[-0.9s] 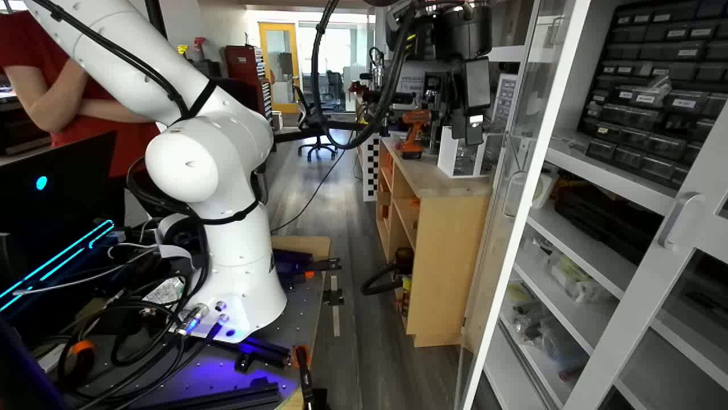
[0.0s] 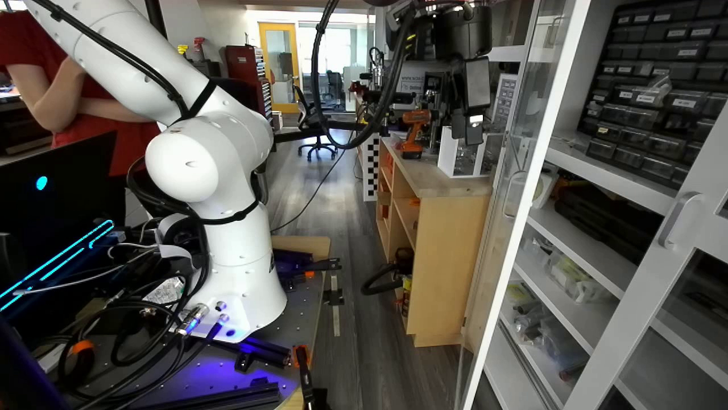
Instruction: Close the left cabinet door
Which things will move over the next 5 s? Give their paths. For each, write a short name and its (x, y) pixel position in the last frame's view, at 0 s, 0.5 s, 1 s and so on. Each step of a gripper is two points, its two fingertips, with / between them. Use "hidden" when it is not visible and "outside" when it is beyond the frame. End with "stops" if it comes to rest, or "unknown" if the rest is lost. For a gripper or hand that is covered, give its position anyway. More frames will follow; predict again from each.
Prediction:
white-framed glass cabinet door: (518, 180) (518, 180) (518, 180) (518, 180) (518, 180) (518, 180) (518, 180) (520, 181) (523, 182) (525, 183) (532, 186)
gripper: (475, 144)/(461, 138) (475, 144)/(461, 138) (465, 142)/(461, 134) (471, 146)/(471, 135) (486, 167)/(486, 153) (494, 178)/(493, 164) (508, 188)/(506, 174) (521, 191)/(520, 179) (514, 190)/(514, 185) (514, 190)/(514, 187) (527, 192)/(526, 189)

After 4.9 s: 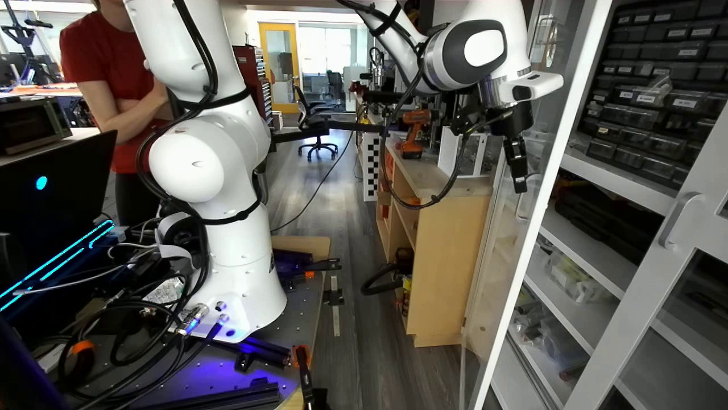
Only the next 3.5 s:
white-framed glass cabinet door: (529, 184) (542, 188) (557, 191) (568, 192) (577, 192) (582, 192) stops
gripper: (522, 191)/(521, 188) (545, 194)/(543, 191) (579, 197)/(576, 194) (607, 199)/(602, 196) (627, 200)/(620, 197) (646, 200)/(639, 198) (647, 200)/(624, 193) (643, 211)/(599, 200)

